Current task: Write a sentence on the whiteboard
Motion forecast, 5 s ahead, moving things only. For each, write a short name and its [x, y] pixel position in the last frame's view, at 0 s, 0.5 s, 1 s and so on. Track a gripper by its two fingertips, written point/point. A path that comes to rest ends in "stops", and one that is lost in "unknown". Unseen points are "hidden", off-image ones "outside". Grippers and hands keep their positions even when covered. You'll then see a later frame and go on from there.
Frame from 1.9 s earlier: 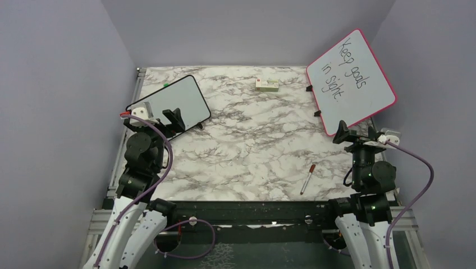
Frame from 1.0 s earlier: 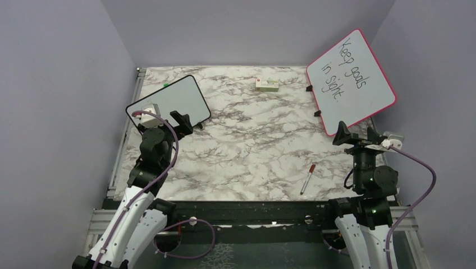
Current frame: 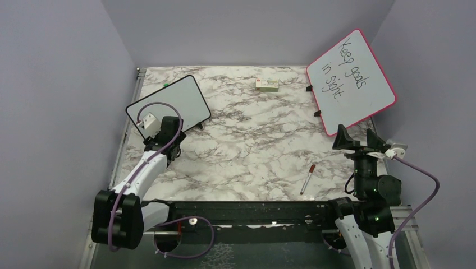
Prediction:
black-framed whiteboard: [170, 110] [170, 110] [169, 106] [191, 98] [223, 103] [239, 114] [244, 123] stops
robot's left gripper: [163, 147]/[176, 134] [165, 148]/[171, 141] [169, 142]/[171, 141] [192, 132]/[194, 131] [216, 135]/[218, 134] [228, 147]/[230, 146] [231, 155]/[234, 155] [232, 156]/[240, 154] [222, 144]/[243, 144] [200, 124]/[225, 129] [178, 122]/[203, 124]
robot's right gripper: [342, 124]/[368, 127] [342, 125]/[368, 128] [343, 125]/[369, 128] [342, 125]/[369, 128] [341, 124]/[367, 128] [340, 124]/[367, 128] [339, 124]/[365, 127] [333, 121]/[358, 124] [319, 116]/[343, 120] [310, 131]/[331, 139] [304, 161]/[317, 166]

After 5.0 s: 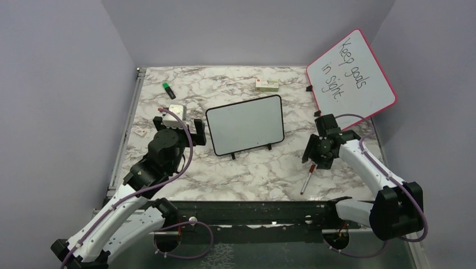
white marker pen: [308, 180] [308, 180] [300, 175] [291, 157] [270, 154] [248, 155] [245, 152] [242, 149] [238, 144] [236, 140] [235, 136]
red marker cap: [312, 169] hidden hidden [288, 138] [266, 140] [239, 143] hidden hidden hidden [226, 135] [225, 132]
robot's left gripper: [178, 122]/[203, 124] [176, 119]/[201, 120] [181, 120]/[204, 122] [193, 122]/[214, 126] [214, 129]/[230, 131] [226, 134]/[237, 135] [238, 139]/[242, 140] [237, 139]/[238, 139] [230, 136]/[231, 136] [227, 131]/[227, 131] [226, 127]/[226, 127]
robot's right gripper: [304, 161]/[317, 167] [303, 178]/[311, 182] [301, 180]/[301, 181] [290, 160]/[290, 160] [268, 146]/[268, 146] [249, 157]/[249, 157] [246, 156]/[246, 155] [242, 158]/[246, 151] [245, 144]/[255, 134] [244, 147]/[255, 139] [241, 139]/[247, 134]

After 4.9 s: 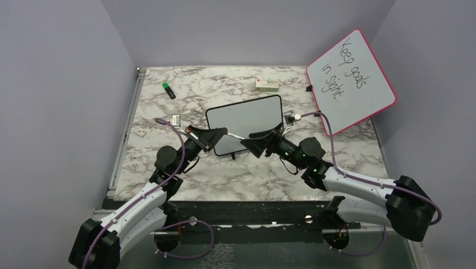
white marker pen: [235, 136] [236, 135] [236, 135] [236, 135] [236, 136] [237, 139] [243, 146] [255, 143] [265, 141] [273, 140] [273, 142]
red marker cap: [225, 132] [225, 132] [226, 132] [226, 132] [226, 133] [226, 136] [220, 133] hidden hidden hidden [184, 133]
robot's left gripper: [226, 128]/[226, 128] [228, 128]/[228, 128] [228, 128]/[228, 128] [228, 128]/[228, 127] [228, 128]/[228, 127] [227, 131]/[227, 130] [218, 128]/[218, 128] [215, 124]/[216, 124] [195, 127]/[196, 126] [185, 131]/[186, 130] [185, 134]/[186, 133]
robot's right gripper: [242, 140]/[249, 134] [239, 138]/[242, 134] [238, 138]/[240, 135] [237, 137]/[239, 135] [238, 138]/[238, 137] [238, 140]/[239, 139] [245, 149]/[246, 148] [256, 145]/[257, 144] [266, 142]/[268, 141] [274, 141]/[276, 140] [273, 143]/[275, 142]

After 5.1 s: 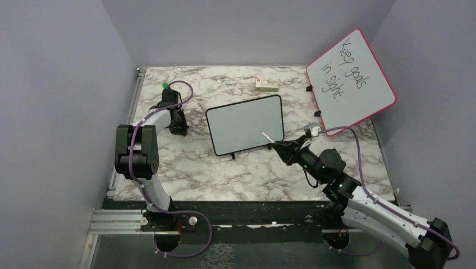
white marker pen: [273, 142] [274, 142] [277, 134] [280, 134] [281, 134] [281, 134] [281, 134] [278, 133] [271, 130] [260, 132] [246, 135]
robot's left gripper: [185, 133]/[186, 133] [176, 131]/[186, 128] [163, 107]/[184, 102] [174, 97]/[196, 100] [189, 100]/[208, 106] [206, 103]/[215, 106] [216, 108]/[217, 109] [220, 117]/[220, 117] [220, 114]/[222, 116] [223, 114]/[225, 115] [226, 117]/[226, 117]
robot's right gripper: [273, 143]/[275, 142] [274, 143]/[276, 142] [278, 135]/[280, 134] [280, 135]/[282, 133] [281, 135]/[283, 134] [281, 135]/[283, 134] [281, 135]/[283, 134] [278, 132]/[280, 131] [270, 129]/[272, 128] [259, 131]/[261, 130] [243, 135]/[244, 133]

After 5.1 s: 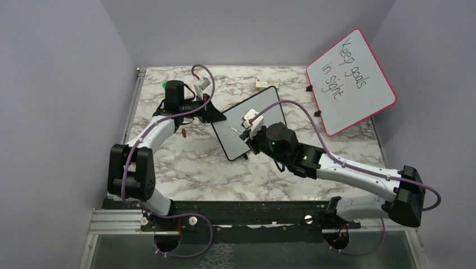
robot's right gripper: [241, 135]/[242, 133] [232, 136]/[234, 134] [230, 135]/[232, 133] [229, 136]/[231, 134] [230, 135]/[232, 133] [230, 135]/[232, 133] [229, 135]/[230, 133] [227, 135]/[229, 133] [227, 134]/[229, 133] [227, 135]/[229, 133] [229, 139]/[231, 137]

